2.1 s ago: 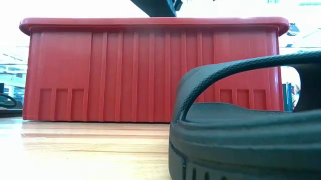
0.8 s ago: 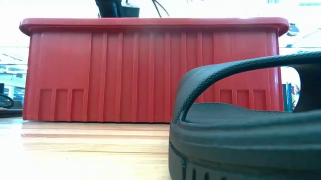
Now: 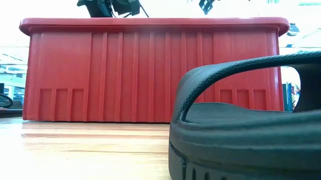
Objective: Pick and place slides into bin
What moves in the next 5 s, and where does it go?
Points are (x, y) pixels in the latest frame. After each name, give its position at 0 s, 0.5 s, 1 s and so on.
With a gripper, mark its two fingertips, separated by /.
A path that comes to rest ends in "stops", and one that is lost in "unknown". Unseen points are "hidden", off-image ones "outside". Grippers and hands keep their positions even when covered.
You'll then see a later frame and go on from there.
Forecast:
left gripper: (119, 73)/(118, 71) (118, 75)/(116, 72) (122, 73)/(118, 64) (131, 61)/(127, 51) (138, 53)/(134, 40) outside outside outside outside (195, 8)/(194, 0) (198, 36)/(198, 0)

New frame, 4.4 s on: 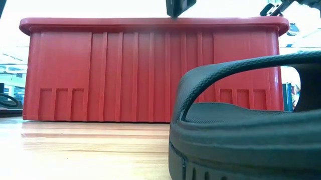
black slide sandal: (261, 125) (261, 125) (261, 125) (263, 127) (255, 80) (238, 4) hidden hidden hidden (97, 1) hidden
left gripper: (195, 2)/(193, 0) (197, 30)/(197, 0) (200, 58)/(202, 0) (222, 83)/(236, 27) (249, 99)/(276, 36) outside outside outside outside outside outside
right gripper: outside outside outside (234, 0)/(246, 0) outside outside outside (252, 11)/(256, 13) (246, 19)/(249, 20) (241, 29)/(244, 31) (240, 31)/(243, 32)

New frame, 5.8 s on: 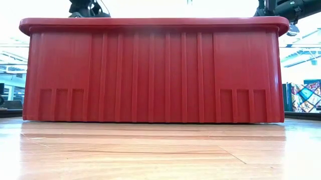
left gripper: (103, 67)/(100, 65) (109, 69)/(106, 65) (114, 71)/(111, 64) (116, 70)/(112, 61) (108, 60)/(103, 49) outside outside outside outside (70, 0)/(74, 0) (59, 0)/(63, 0)
right gripper: (240, 33)/(243, 34) (240, 33)/(243, 34) (240, 33)/(243, 34) (239, 32)/(242, 34) (236, 25)/(239, 26) (225, 1)/(230, 2) (222, 7)/(225, 8) (232, 8)/(235, 9) (242, 9)/(245, 11) (247, 11)/(250, 13) (244, 16)/(247, 17)

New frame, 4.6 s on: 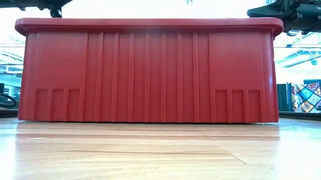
left gripper: (70, 0)/(74, 0) (56, 1)/(60, 0) (53, 1)/(56, 0) stops

